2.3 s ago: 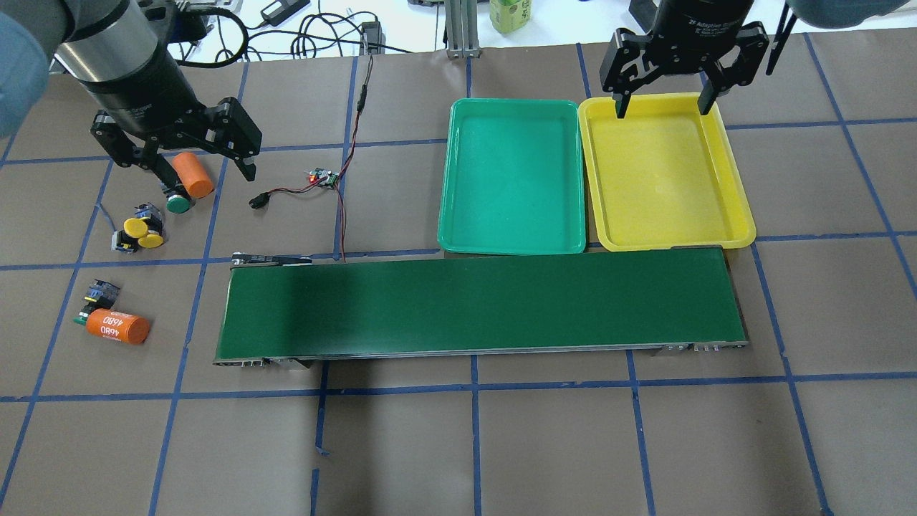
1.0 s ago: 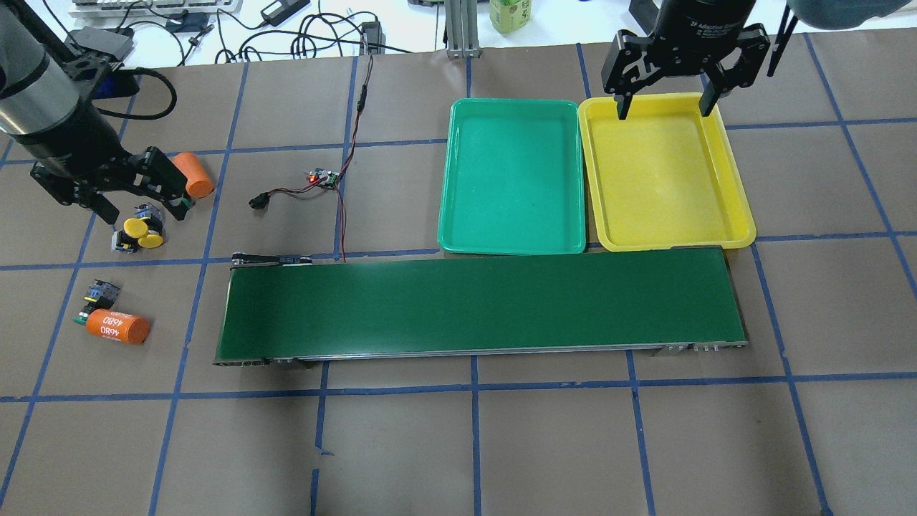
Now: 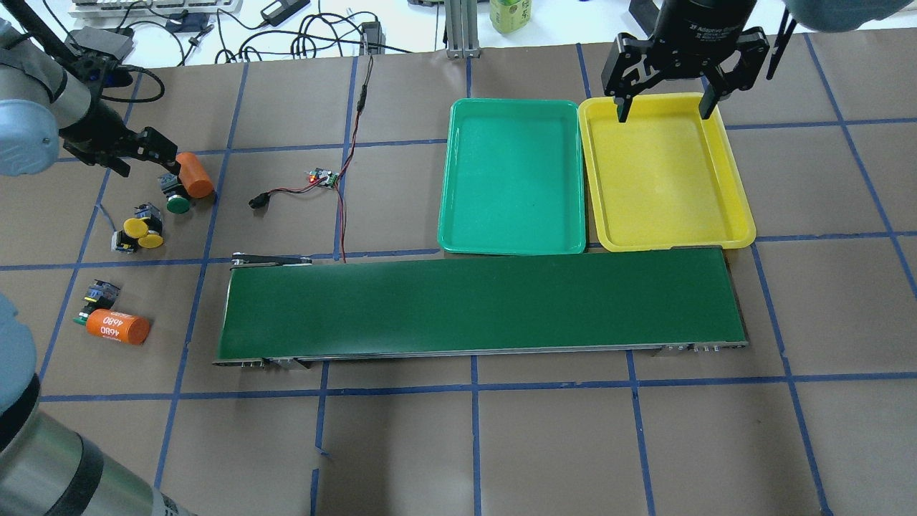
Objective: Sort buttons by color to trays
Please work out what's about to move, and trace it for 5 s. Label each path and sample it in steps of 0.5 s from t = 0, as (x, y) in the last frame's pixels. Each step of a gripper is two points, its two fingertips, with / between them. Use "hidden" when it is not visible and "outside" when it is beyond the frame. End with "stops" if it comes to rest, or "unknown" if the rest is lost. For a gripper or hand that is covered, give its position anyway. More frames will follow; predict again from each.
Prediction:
plain orange cylinder: (192, 175) (195, 175) (198, 174) (197, 172) (191, 175) (196, 198) (221, 265) (252, 298) (271, 297) (282, 295) (291, 297)
robot's left gripper: (130, 172)/(177, 170) (168, 178)/(210, 167) (184, 176)/(225, 164) (182, 175)/(221, 165) (184, 173)/(208, 167) (189, 204)/(216, 194) (212, 283)/(240, 267) (245, 318)/(272, 299) (260, 307)/(284, 287) (250, 309)/(296, 273) (189, 283)/(243, 255)

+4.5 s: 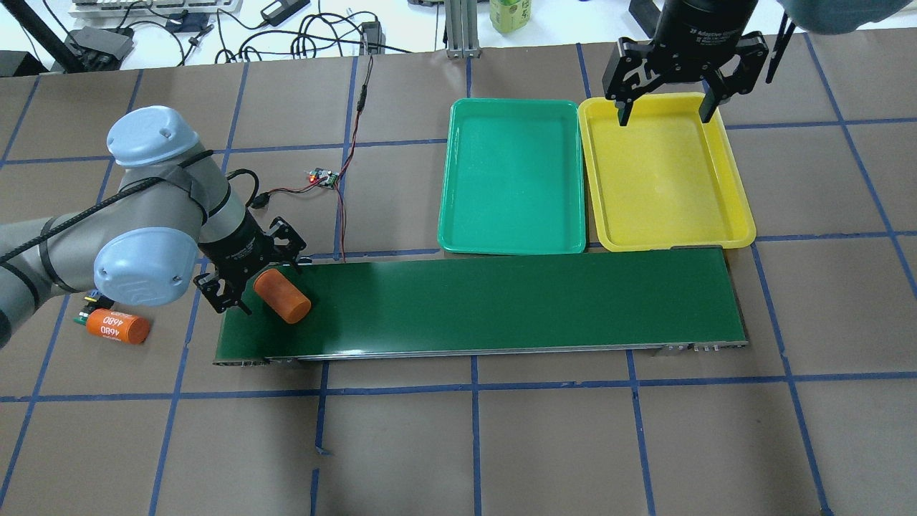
plain orange cylinder: (282, 295) (291, 297) (301, 296) (311, 296) (322, 295) (332, 295) (342, 295) (352, 295) (362, 294) (372, 294) (383, 294)
green push button: hidden (175, 193) (175, 193) (175, 193) (175, 193) (189, 201) (208, 210) (227, 219) (256, 262) (274, 293) (287, 301)
robot's left gripper: (250, 309)/(296, 273) (188, 283)/(242, 254) (131, 203)/(185, 188) (143, 164)/(189, 157) (150, 180)/(194, 174) (150, 196)/(182, 190) (177, 187)/(197, 183) (226, 212)/(248, 208) (282, 277)/(306, 274) (276, 297)/(300, 296) (265, 285)/(304, 284)
robot's right gripper: (624, 121)/(699, 119) (625, 121)/(700, 119) (625, 120)/(700, 119) (625, 120)/(700, 118) (623, 120)/(698, 118) (620, 125)/(694, 123) (619, 126)/(693, 125) (627, 117)/(703, 116) (630, 116)/(706, 114) (632, 156)/(710, 154) (620, 251)/(692, 249)

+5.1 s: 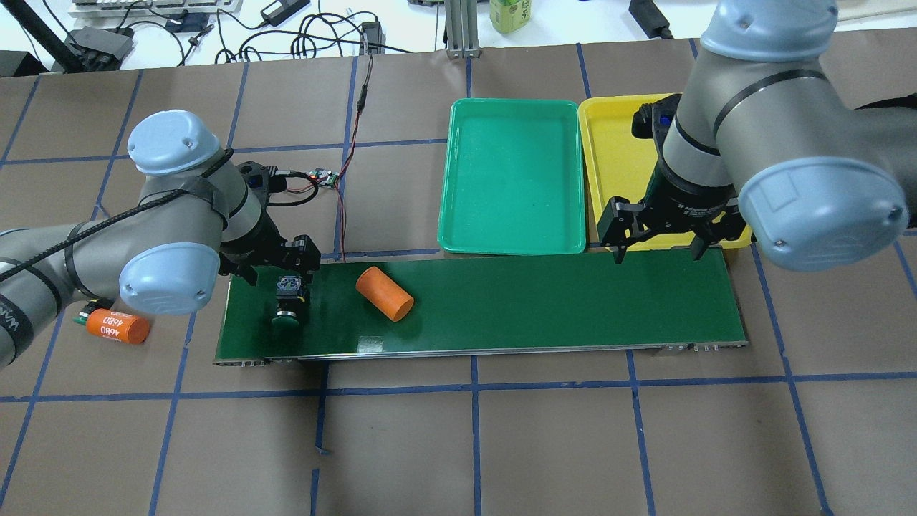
plain orange cylinder: (384, 294) (394, 293) (404, 292) (415, 292) (425, 292) (436, 291) (446, 291) (457, 291) (468, 291) (478, 290) (489, 290)
orange cylinder marked 4680: (117, 327) (117, 327) (117, 327) (117, 327) (119, 326) (121, 325) (124, 324) (127, 323) (128, 309) (191, 295) (272, 301)
green push button: (288, 301) (299, 301) (310, 301) (320, 301) (330, 301) (340, 300) (351, 300) (362, 300) (374, 298) (383, 298) (393, 298)
robot's left gripper: (261, 282)/(306, 280) (199, 272)/(254, 267) (87, 300)/(139, 301) (67, 324)/(114, 325) (76, 326)/(120, 328) (90, 329)/(131, 332) (97, 327)/(137, 331) (108, 318)/(148, 318) (102, 304)/(144, 304) (156, 291)/(203, 284) (251, 301)/(301, 288)
robot's right gripper: (619, 255)/(690, 253) (616, 276)/(680, 262) (612, 278)/(671, 257) (609, 271)/(673, 264) (606, 270)/(670, 265) (601, 261)/(663, 255) (599, 259)/(660, 253) (599, 259)/(660, 254) (598, 256)/(659, 251) (597, 248)/(658, 242) (596, 235)/(657, 229)

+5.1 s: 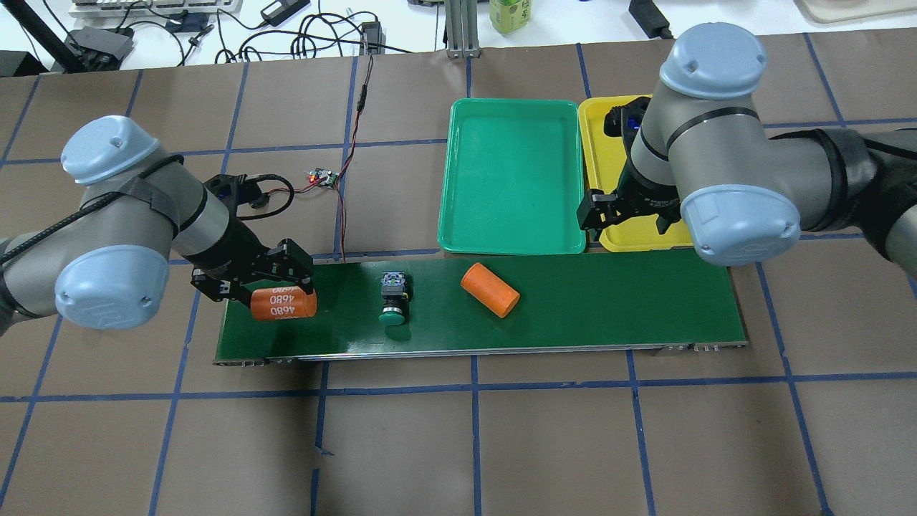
plain orange cylinder: (490, 290) (499, 290) (509, 290) (519, 290) (528, 288) (538, 288) (549, 288) (560, 287) (570, 287) (580, 287) (589, 287)
orange cylinder marked 4680: (284, 302) (296, 308) (307, 308) (317, 308) (327, 307) (336, 307) (347, 307) (358, 306) (368, 305) (378, 305) (388, 304)
green push button: (394, 298) (403, 297) (413, 297) (423, 297) (432, 296) (442, 295) (452, 295) (462, 294) (473, 294) (484, 294) (494, 294)
green push button: hidden (96, 304) (96, 304) (96, 304) (96, 304) (96, 304) (96, 301) (151, 280) (225, 272) (293, 289) (314, 300)
robot's left gripper: (258, 303)/(308, 290) (267, 304)/(318, 291) (212, 272)/(268, 261) (113, 262)/(164, 257) (75, 279)/(118, 282) (83, 297)/(120, 301) (97, 295)/(113, 298) (148, 268)/(164, 268) (235, 261)/(253, 260) (290, 284)/(312, 282) (266, 275)/(315, 272)

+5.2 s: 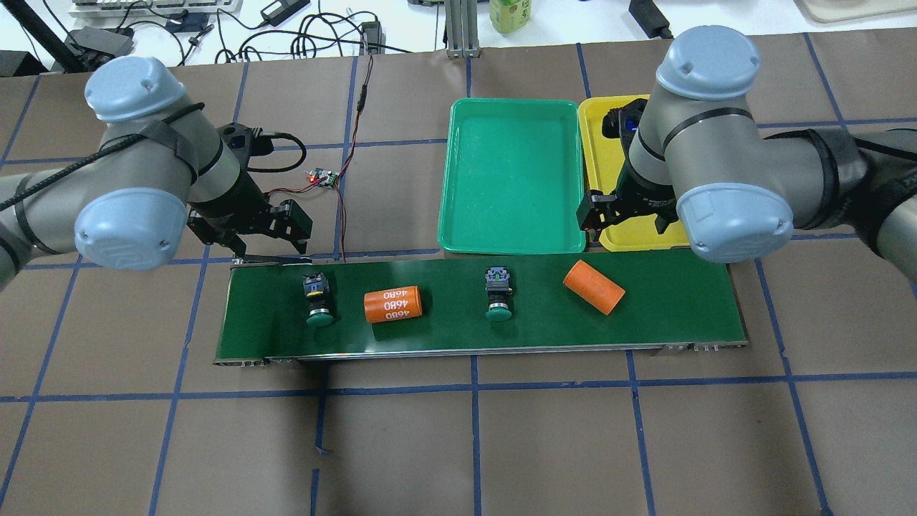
plain orange cylinder: (593, 287) (605, 287) (615, 287) (623, 287) hidden hidden (660, 285) (672, 283) (684, 282) (695, 282) (706, 281)
orange cylinder marked 4680: (393, 304) (404, 304) (414, 304) (425, 303) (436, 302) (446, 302) (457, 302) (469, 301) (480, 301) (491, 301) (503, 300)
green push button: (499, 294) (509, 293) (520, 292) (531, 292) (541, 292) (551, 292) (543, 269) (533, 217) (515, 184) (509, 189) (509, 189)
green push button: (318, 300) (328, 298) (339, 298) (350, 298) (360, 297) (370, 297) (382, 297) (393, 297) (404, 296) (414, 295) (424, 295)
yellow push button: hidden (129, 235) (129, 235) (129, 235) (128, 236) (128, 238) (127, 237) (123, 236) (150, 243) (224, 265) (288, 285)
robot's left gripper: (247, 253)/(302, 250) (166, 205)/(218, 204) (106, 197)/(147, 204) (113, 211)/(142, 229) (123, 227)/(139, 254) (127, 221)/(137, 253) (129, 226)/(137, 255) (128, 228)/(133, 243) (144, 223)/(152, 235) (228, 253)/(241, 264) (296, 275)/(308, 291)
robot's right gripper: (596, 235)/(655, 229) (595, 235)/(655, 230) (570, 245)/(630, 240) (524, 271)/(584, 267) (520, 297)/(576, 292) (521, 295)/(571, 292) (533, 273)/(557, 272) (523, 206)/(546, 206) (506, 176)/(530, 175) (503, 163)/(554, 159) (538, 156)/(598, 151)

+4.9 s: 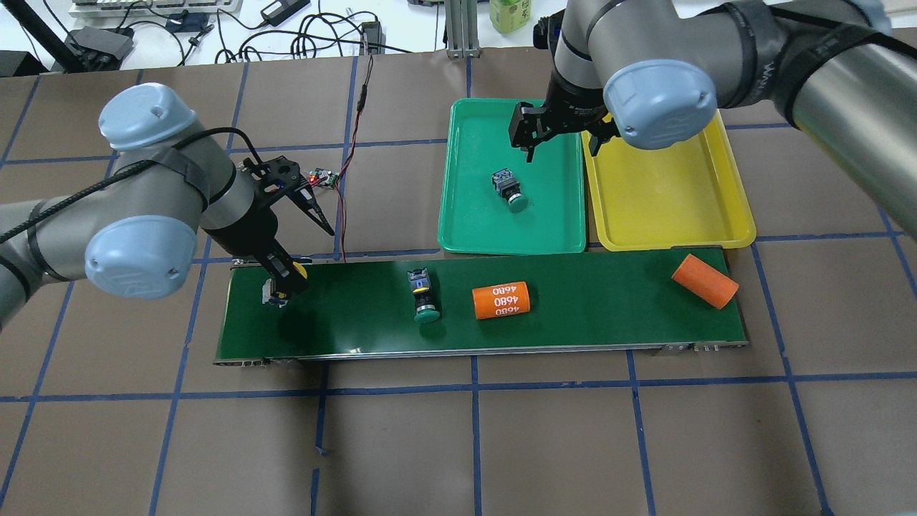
orange cylinder marked 4680: (502, 300) (512, 300) (524, 300) (535, 299) (545, 299) (555, 298) (565, 298) (574, 298) hidden hidden hidden
green push button: (423, 295) (433, 294) (445, 294) (456, 294) (467, 294) (478, 294) (488, 294) (497, 293) (507, 292) (517, 292) (523, 292)
yellow push button: (284, 284) (310, 293) (323, 295) (334, 295) (345, 295) (356, 294) (366, 294) (374, 294) (384, 293) (395, 292) (401, 292)
robot's left gripper: (288, 274)/(301, 289) (307, 281)/(324, 305) (247, 239)/(285, 269) (142, 209)/(183, 225) (119, 199)/(151, 218) (126, 204)/(153, 226) (135, 215)/(159, 237) (141, 226)/(163, 248) (145, 234)/(167, 255) (136, 240)/(165, 250) (166, 259)/(206, 253)
robot's right gripper: (530, 157)/(589, 152) (576, 209)/(641, 204) (583, 255)/(644, 244) (566, 263)/(628, 253) (522, 274)/(581, 263) (515, 275)/(574, 264) (505, 283)/(564, 275) (498, 289)/(555, 281) (497, 290)/(553, 282) (497, 291)/(551, 282) (512, 290)/(540, 286)

